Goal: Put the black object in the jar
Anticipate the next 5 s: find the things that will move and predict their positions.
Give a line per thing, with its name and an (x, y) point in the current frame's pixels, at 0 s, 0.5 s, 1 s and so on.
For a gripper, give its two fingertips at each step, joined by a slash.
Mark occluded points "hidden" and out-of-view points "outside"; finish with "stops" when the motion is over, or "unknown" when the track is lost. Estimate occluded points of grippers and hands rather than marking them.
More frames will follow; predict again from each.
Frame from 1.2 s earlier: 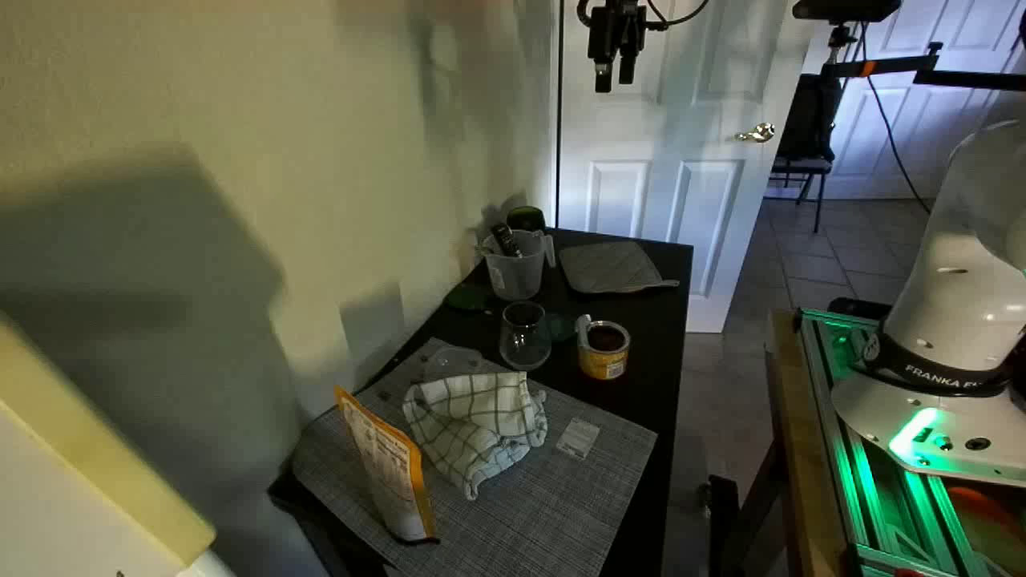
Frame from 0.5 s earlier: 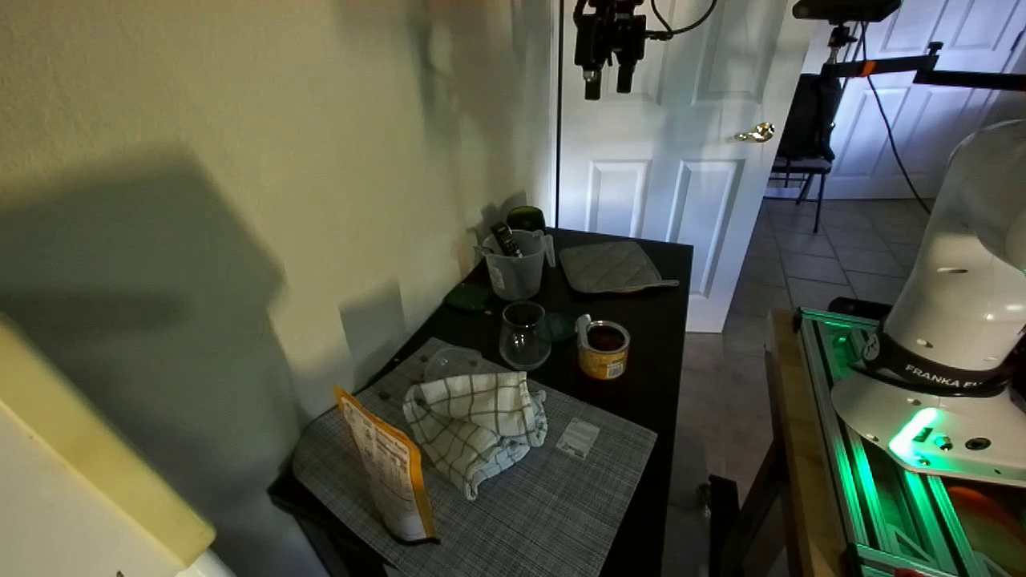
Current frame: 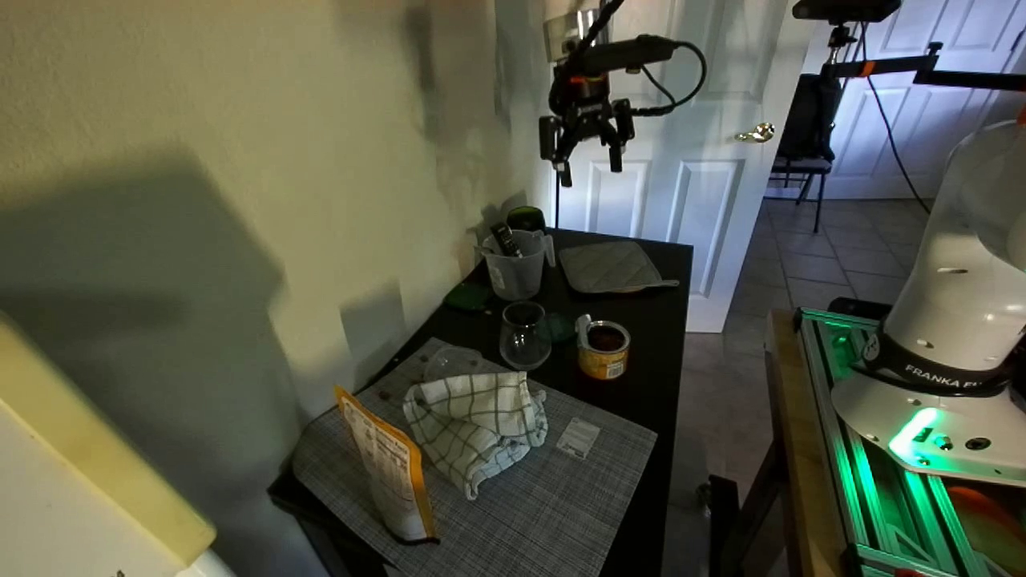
small black object: (523, 314) (523, 314) (523, 314) (523, 314) (523, 314) (523, 313) (523, 313) (529, 284) (535, 255) (535, 231) (535, 207)
gripper: (616, 170)/(571, 184) (623, 221)/(579, 236) (590, 230)/(546, 239) (561, 274)/(518, 278) (557, 293)/(515, 299) (546, 302)/(505, 309) (536, 310)/(512, 315) (532, 304)/(514, 309) (548, 254)/(529, 257) (560, 207)/(542, 207) (546, 209)/(528, 207)

